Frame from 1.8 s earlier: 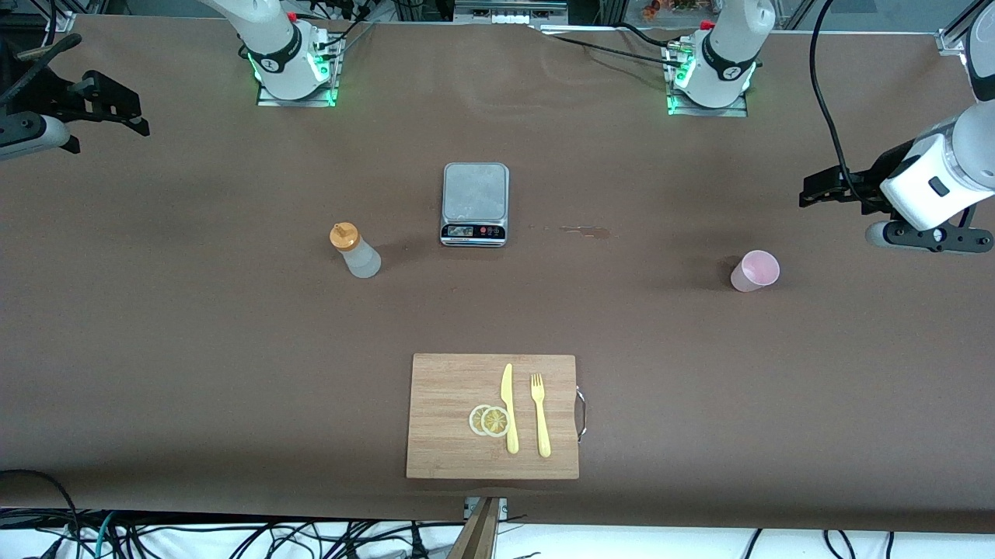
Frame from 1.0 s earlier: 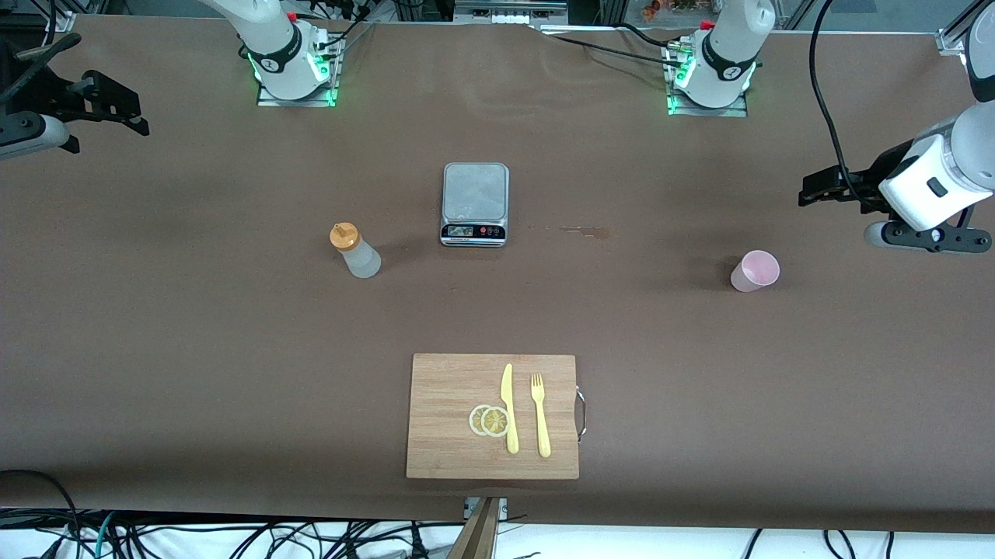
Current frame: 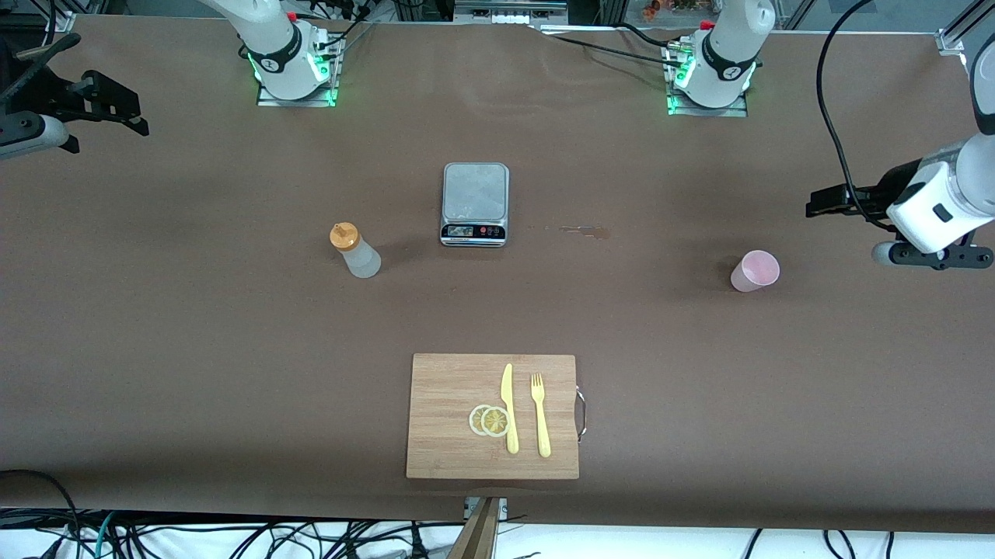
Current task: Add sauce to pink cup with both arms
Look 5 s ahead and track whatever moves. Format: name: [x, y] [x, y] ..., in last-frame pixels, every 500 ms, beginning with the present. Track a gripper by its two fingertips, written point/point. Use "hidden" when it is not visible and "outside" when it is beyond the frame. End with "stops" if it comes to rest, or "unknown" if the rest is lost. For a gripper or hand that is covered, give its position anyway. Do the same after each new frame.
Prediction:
robot's left gripper: [809, 210]/[863, 213] [817, 244]/[867, 246] [795, 285]/[842, 286] [776, 289]/[819, 292] [766, 286]/[806, 290] [769, 284]/[801, 288] [768, 276]/[806, 281] [769, 276]/[804, 281] [769, 276]/[805, 281] [766, 275]/[808, 280] [748, 270]/[788, 276]

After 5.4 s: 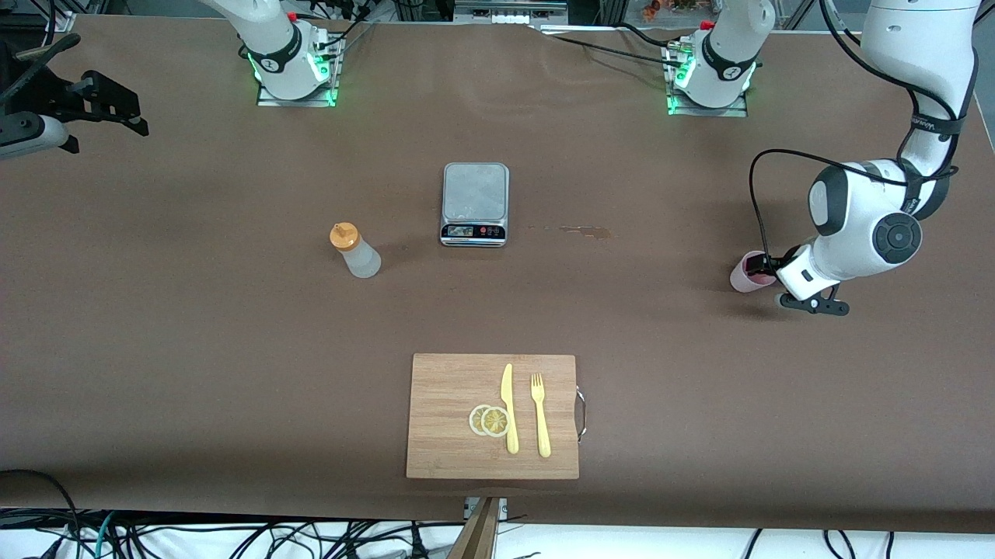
pink cup: [754, 272] [754, 272] [750, 272] [692, 272] [627, 267] [531, 211] [487, 183] hidden hidden [480, 189] [480, 189]
robot's left gripper: [750, 271]/[789, 277] [755, 271]/[786, 276] [768, 274]/[770, 274] [757, 285]/[758, 286] [642, 265]/[644, 265] [539, 204]/[541, 204] [499, 184]/[501, 184] [494, 186]/[495, 186] [481, 188]/[505, 189] [471, 169]/[517, 172] [593, 213]/[645, 216]
robot's right gripper: [79, 146]/[143, 130] [79, 146]/[143, 130] [79, 146]/[143, 130] [79, 146]/[143, 130] [79, 146]/[143, 130] [78, 146]/[143, 130] [106, 152]/[164, 129] [165, 198]/[199, 154] [199, 246]/[209, 198] [230, 272]/[228, 226] [282, 277]/[276, 233]

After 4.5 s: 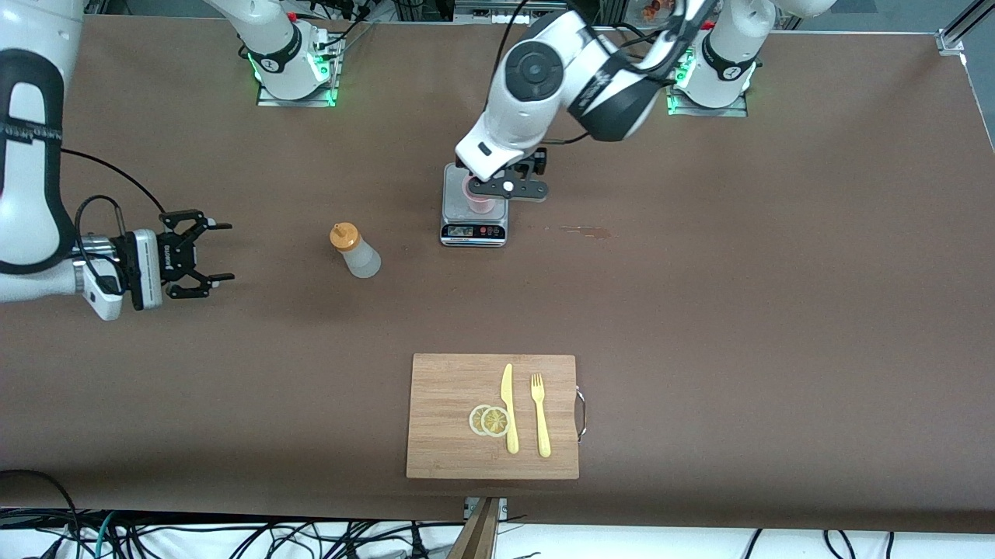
sauce bottle with orange cap: [356, 252] [356, 252] [356, 252] [356, 252] [356, 252] [355, 255] [360, 253] [371, 241] [387, 214] [400, 186] [405, 166]
robot's left gripper: [472, 169]/[518, 173] [598, 214]/[650, 217] [756, 247]/[809, 246] [831, 221]/[887, 220] [816, 198]/[876, 200] [806, 190]/[866, 193] [793, 191]/[853, 195] stops
robot's right gripper: [231, 273]/[229, 227] [284, 277]/[278, 233] [322, 271]/[315, 231] [348, 270]/[342, 231] [370, 267]/[364, 230] [376, 259]/[375, 244] [374, 270]/[373, 257] [386, 253]/[385, 242] [390, 231]/[390, 219] [413, 204]/[416, 193] [408, 184]/[411, 173]

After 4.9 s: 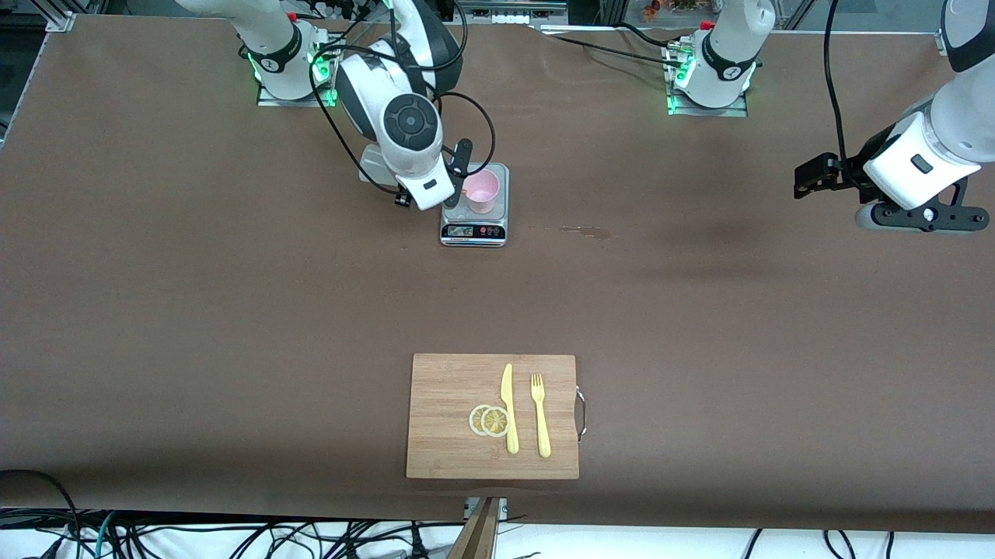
sauce bottle with orange cap: [404, 168] [407, 160] [409, 152] [390, 153] [353, 170] [310, 190] [282, 204] [267, 214] [253, 225] [253, 221] [263, 212]
robot's right gripper: [409, 188]/[412, 177] [413, 171]/[417, 160] [411, 168]/[414, 157] [401, 172]/[405, 161] [365, 183]/[368, 170] [327, 202]/[328, 188] [272, 222]/[269, 209] [256, 229]/[252, 218] [273, 228]/[269, 219] [275, 215]/[271, 205] [283, 207]/[280, 199]

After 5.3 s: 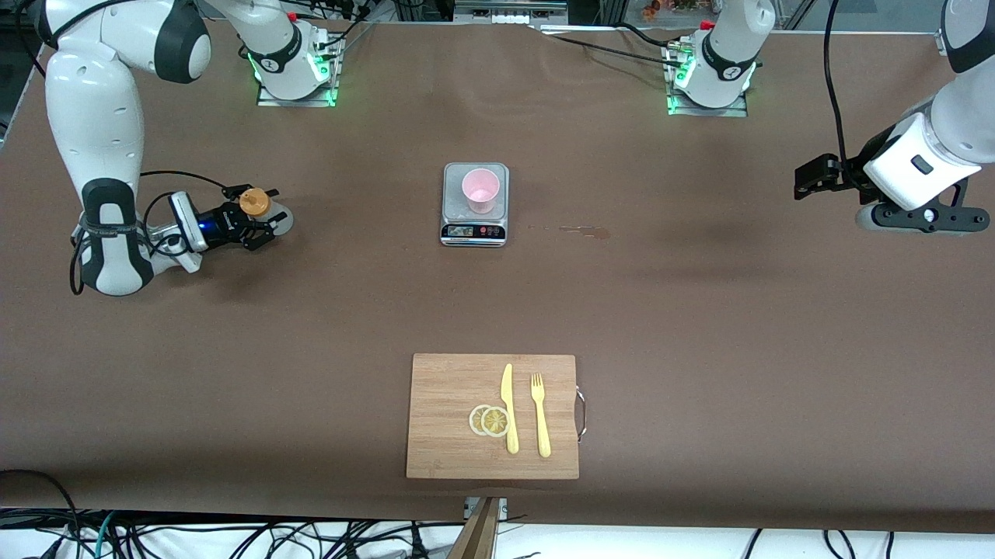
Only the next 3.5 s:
sauce bottle with orange cap: [267, 211] [264, 213] [246, 217] stops
robot's right gripper: [286, 212]/[278, 192] [276, 226]/[261, 189] [206, 244]/[190, 206] [183, 239]/[165, 199] [138, 234]/[122, 184] [79, 208]/[95, 152] [62, 170]/[116, 133] [55, 202]/[121, 180]

